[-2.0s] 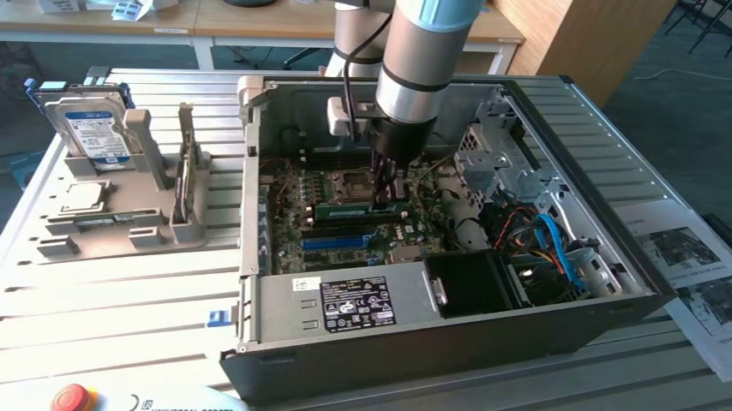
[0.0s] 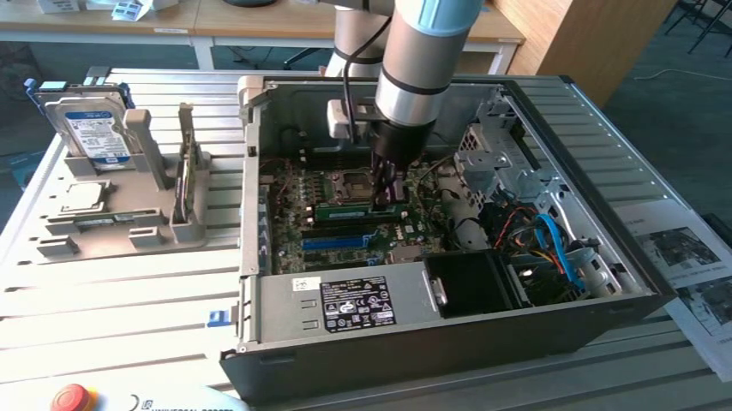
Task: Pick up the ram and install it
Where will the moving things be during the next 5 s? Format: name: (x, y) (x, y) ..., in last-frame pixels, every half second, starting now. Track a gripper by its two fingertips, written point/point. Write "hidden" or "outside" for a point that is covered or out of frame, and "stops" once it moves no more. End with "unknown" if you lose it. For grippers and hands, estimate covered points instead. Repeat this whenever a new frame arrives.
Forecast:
gripper: (377, 208)/(377, 209) (377, 209)/(377, 210) (377, 209)/(377, 210) (376, 211)/(376, 212) (376, 209)/(377, 214) (375, 206)/(378, 217) (375, 206)/(378, 217) (376, 202)/(378, 213) (377, 198)/(380, 209) (378, 192)/(381, 203) (379, 186)/(382, 197)

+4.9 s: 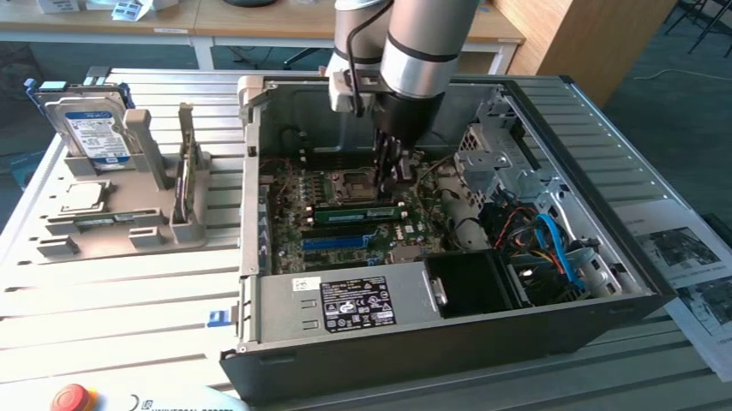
gripper: (379, 187)/(382, 198) (380, 181)/(383, 193) (382, 175)/(385, 186) (383, 169)/(386, 181) (385, 163)/(388, 174) (386, 158)/(389, 169) (386, 154)/(389, 166) stops

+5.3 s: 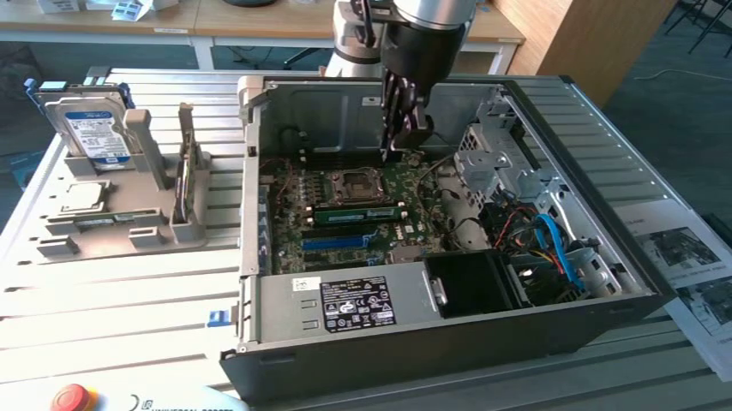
gripper: (387, 149)/(391, 161) (387, 149)/(391, 160) (387, 149)/(391, 160) (387, 149)/(391, 160) (389, 153)/(389, 156) (389, 154)/(389, 155) (390, 154)/(390, 155) (397, 154)/(397, 154) (406, 154)/(406, 154) stops

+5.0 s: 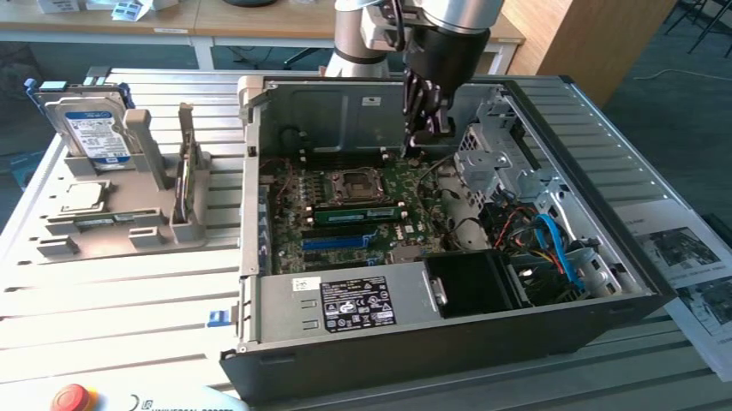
gripper: (409, 156)/(409, 156) (407, 161)/(408, 161) (406, 166)/(406, 166) (405, 171)/(405, 171) (404, 176)/(404, 176) (403, 179)/(403, 179) (402, 183)/(402, 184) (401, 187)/(401, 188) (400, 191)/(400, 191) (399, 195)/(399, 195) (398, 198)/(398, 198)

